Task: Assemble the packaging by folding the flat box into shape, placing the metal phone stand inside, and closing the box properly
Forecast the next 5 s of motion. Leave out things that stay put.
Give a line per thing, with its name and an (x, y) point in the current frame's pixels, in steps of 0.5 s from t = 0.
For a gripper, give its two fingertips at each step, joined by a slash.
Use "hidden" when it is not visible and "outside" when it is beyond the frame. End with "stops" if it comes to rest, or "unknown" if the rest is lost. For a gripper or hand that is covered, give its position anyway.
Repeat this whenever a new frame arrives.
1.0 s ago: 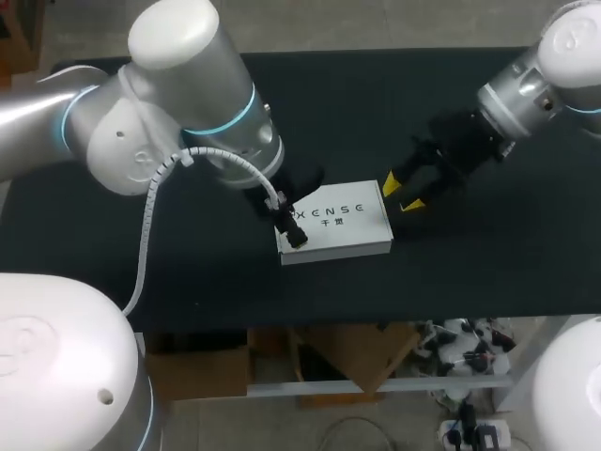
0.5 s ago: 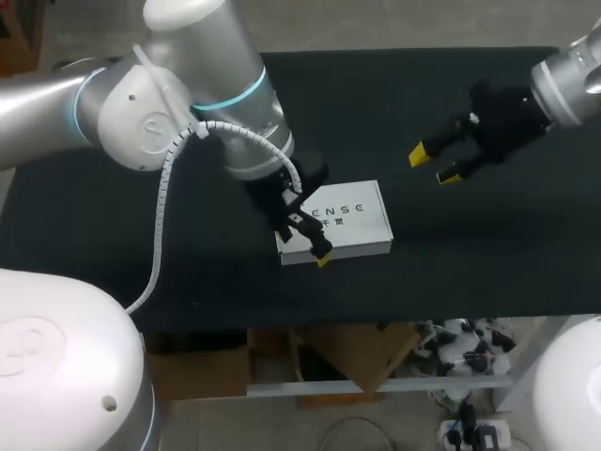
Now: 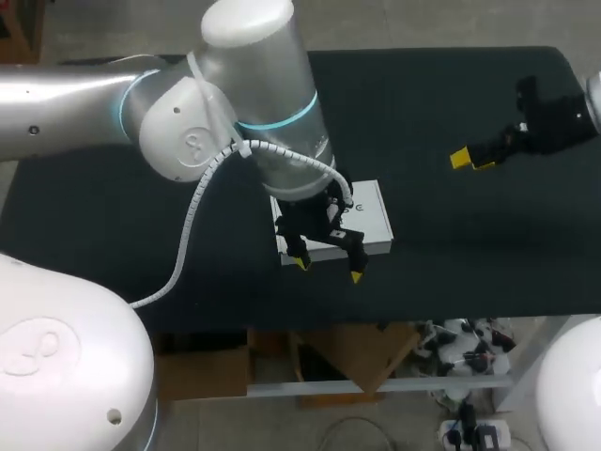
white cardboard box: (332, 223) (332, 223) (332, 223) (332, 223) (332, 223) (332, 220) (328, 204) (325, 186) (320, 156) (315, 128) (310, 108)
left gripper: (356, 282)/(305, 270) (361, 290)/(307, 280) (367, 296)/(312, 290) (374, 295)/(319, 293) (372, 285)/(318, 283) (366, 269)/(314, 269) (361, 247)/(310, 249) (355, 223)/(306, 227) (348, 192)/(301, 196) (341, 163)/(297, 167) (334, 142)/(291, 145)
right gripper: (452, 162)/(473, 164) (455, 159)/(476, 161) (465, 155)/(488, 149) (473, 150)/(501, 132) (468, 146)/(498, 128) stops

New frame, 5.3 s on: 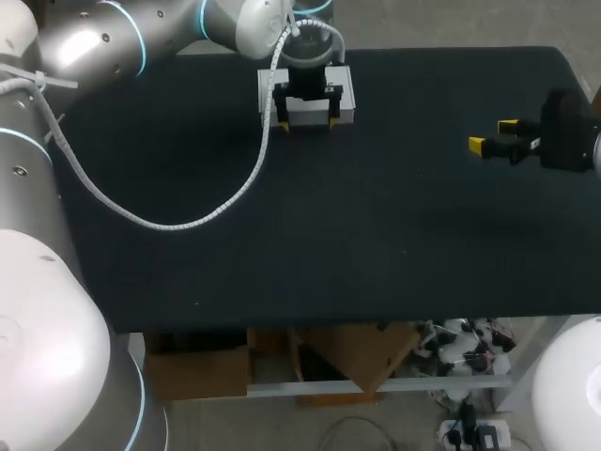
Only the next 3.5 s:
left gripper: (331, 129)/(288, 132) (332, 124)/(289, 128) (321, 127)/(278, 131) (317, 132)/(279, 133) (316, 127)/(284, 127) (308, 130)/(279, 127) (299, 137)/(269, 126) (289, 143)/(259, 126)

